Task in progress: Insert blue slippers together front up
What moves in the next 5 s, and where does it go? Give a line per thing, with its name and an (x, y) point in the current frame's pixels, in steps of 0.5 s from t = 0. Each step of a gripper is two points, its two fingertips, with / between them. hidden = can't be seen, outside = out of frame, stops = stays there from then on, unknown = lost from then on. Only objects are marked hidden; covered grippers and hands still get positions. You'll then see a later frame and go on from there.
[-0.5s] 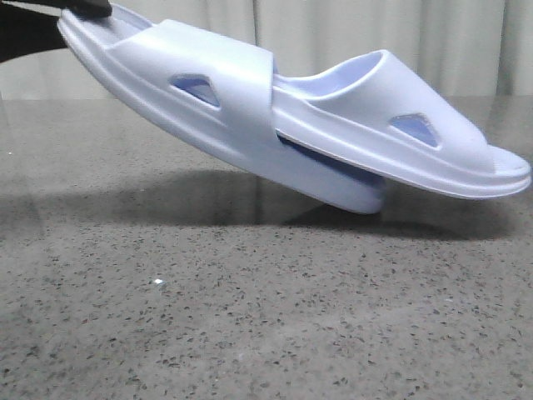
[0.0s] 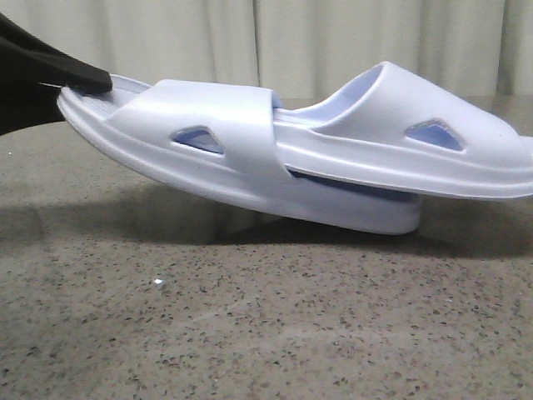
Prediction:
pale blue slipper: (235, 160) (233, 169) (231, 178) (231, 187) stops
pale blue slipper: (372, 139) (368, 142) (363, 145) (359, 145) stops
black gripper: (109, 83)/(85, 108) (108, 95)/(80, 127) (107, 106)/(75, 146) (111, 90)/(72, 159) (103, 97)/(59, 162) (104, 53)/(60, 100) outside outside outside outside outside

